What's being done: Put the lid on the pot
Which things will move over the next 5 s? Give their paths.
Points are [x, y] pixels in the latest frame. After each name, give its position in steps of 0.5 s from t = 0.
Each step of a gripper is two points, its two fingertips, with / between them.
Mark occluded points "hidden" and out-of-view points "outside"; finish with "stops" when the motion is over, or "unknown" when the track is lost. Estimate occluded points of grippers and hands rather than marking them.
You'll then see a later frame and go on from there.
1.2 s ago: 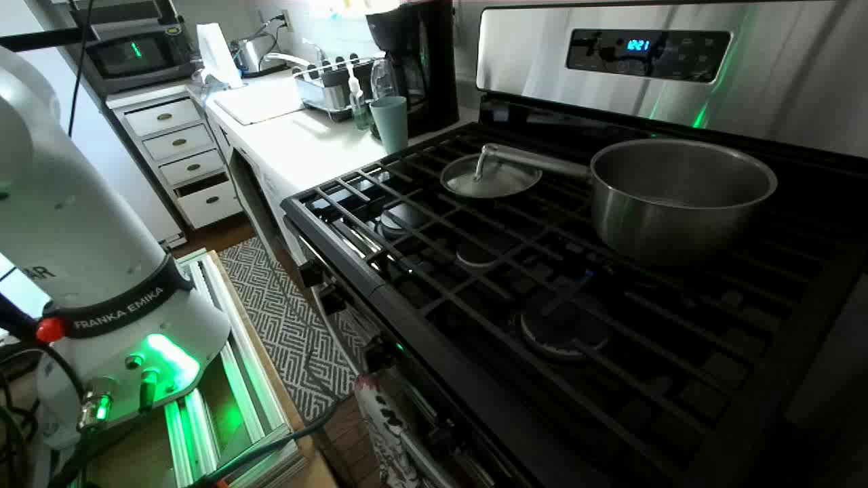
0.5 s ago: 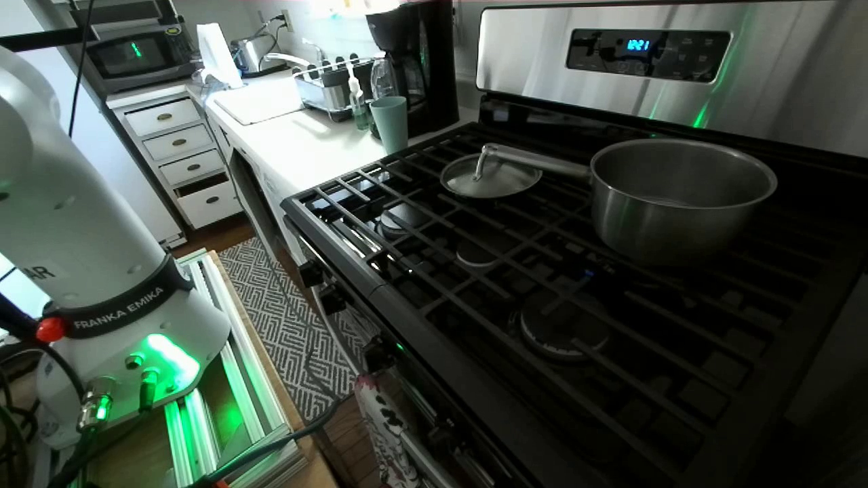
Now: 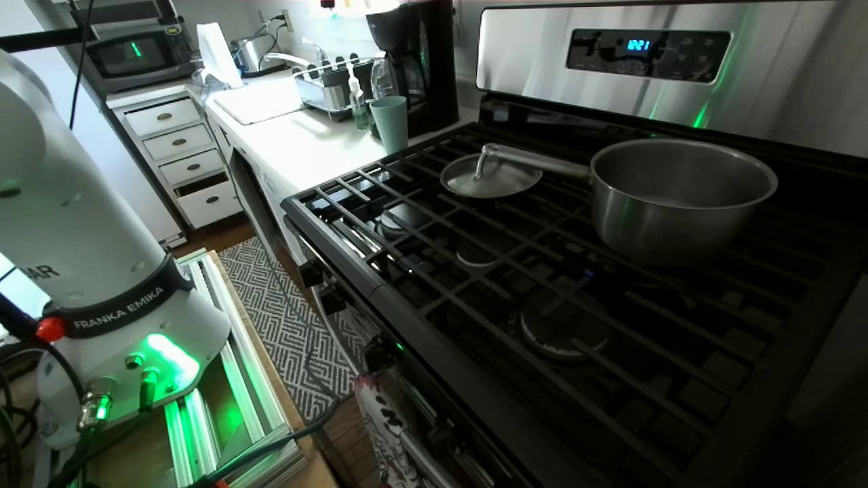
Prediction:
gripper: [329, 7]/outside [332, 38]/[297, 15] [335, 41]/[301, 18] [356, 68]/[324, 46] [357, 69]/[325, 48] [390, 83]/[358, 69] [457, 115]/[419, 110] [488, 142]/[449, 137] [498, 157]/[460, 153] [486, 168]/[464, 164] [484, 162]/[479, 161]

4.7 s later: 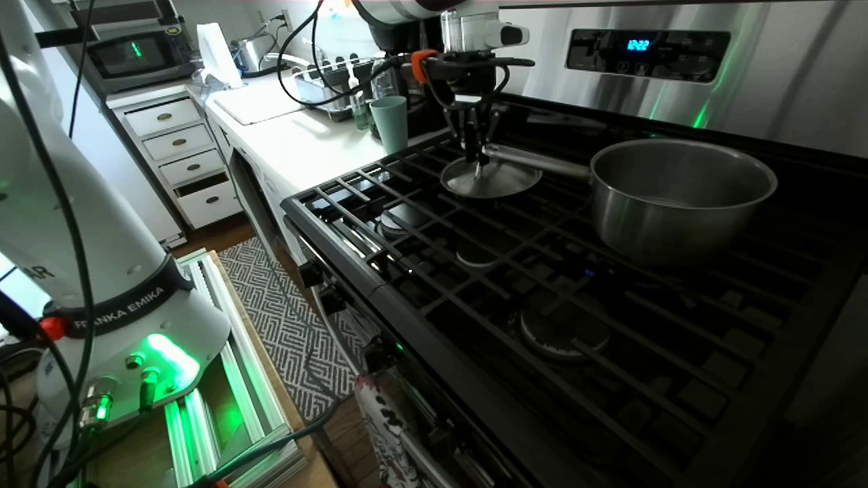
steel pot lid: [491, 174] [488, 170] [480, 115] [485, 78] [523, 83] [576, 106] [599, 124] [623, 139] [669, 153] [686, 161] [685, 166]
gripper: [485, 165]/[473, 162] [484, 161]/[479, 160] [476, 107]/[470, 106] [478, 53]/[472, 53] [477, 60]/[472, 60] [561, 85]/[557, 84] [571, 104]/[567, 103] [609, 112]/[607, 108] [655, 125]/[655, 121] [662, 142]/[662, 136] [658, 90]/[646, 77]

